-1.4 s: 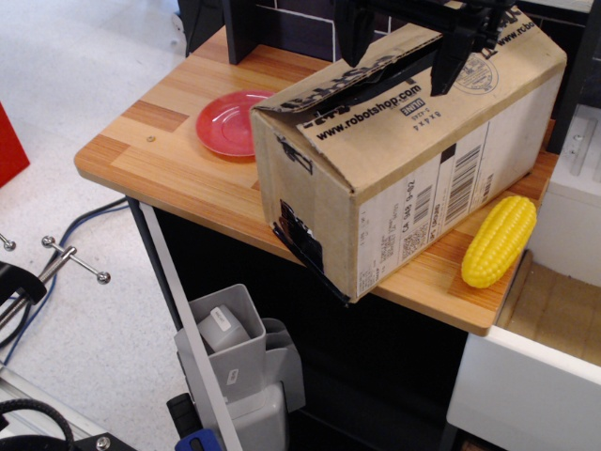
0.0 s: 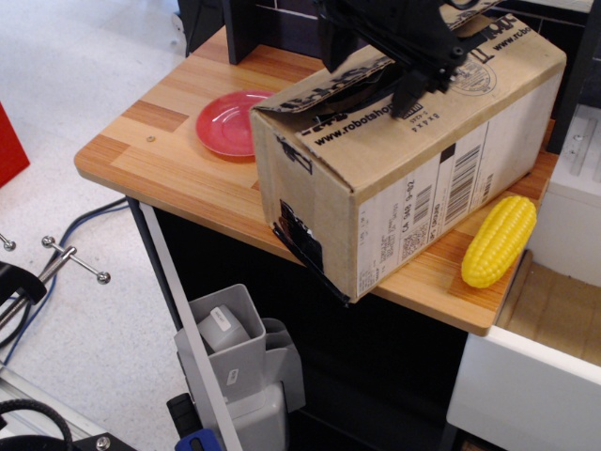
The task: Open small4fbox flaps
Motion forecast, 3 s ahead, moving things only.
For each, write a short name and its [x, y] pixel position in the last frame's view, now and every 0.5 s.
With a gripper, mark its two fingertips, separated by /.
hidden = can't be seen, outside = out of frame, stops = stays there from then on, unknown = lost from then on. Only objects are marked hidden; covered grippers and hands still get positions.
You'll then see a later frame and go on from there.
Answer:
black robot gripper: [332, 72]/[395, 118] [309, 60]/[369, 109] [294, 45]/[351, 101] [278, 17]/[325, 66] [263, 0]/[304, 46] [249, 0]/[289, 48] [235, 0]/[273, 51]

